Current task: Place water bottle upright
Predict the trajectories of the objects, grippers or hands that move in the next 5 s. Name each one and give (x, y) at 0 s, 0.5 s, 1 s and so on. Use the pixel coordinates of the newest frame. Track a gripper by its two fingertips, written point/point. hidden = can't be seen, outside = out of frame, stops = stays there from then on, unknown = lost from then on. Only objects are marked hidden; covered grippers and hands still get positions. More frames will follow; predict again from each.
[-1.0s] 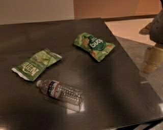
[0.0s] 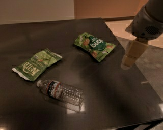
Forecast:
clear plastic water bottle: (61, 92) (61, 92) (61, 92) (61, 92) (61, 92) (61, 92) (61, 92) (61, 92) (61, 92) (62, 89) (64, 85)
robot gripper: (124, 68)/(126, 30) (104, 66)/(108, 32) (87, 67)/(94, 36) (74, 72)/(83, 40) (63, 78)/(74, 47) (54, 85)/(67, 54) (49, 93)/(63, 61) (44, 101)/(59, 68) (46, 103)/(58, 76) (52, 95)/(57, 84) (53, 91)/(58, 79)

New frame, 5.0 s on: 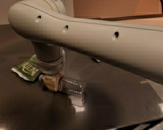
clear plastic water bottle: (64, 85) (70, 74) (75, 65) (78, 58) (79, 55) (79, 54) (79, 55) (78, 57) (77, 58) stops
robot gripper: (53, 91)/(58, 79) (60, 79)/(65, 68) (65, 69)/(70, 58) (69, 61)/(73, 50) (71, 58)/(74, 46) (72, 57)/(75, 46) (72, 58)/(76, 46) (72, 60)/(76, 48) (72, 60)/(76, 49) stops

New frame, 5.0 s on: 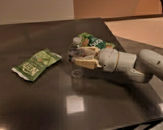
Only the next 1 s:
robot gripper: (72, 60)/(76, 49) (72, 60)/(79, 47) (71, 67)/(83, 43)

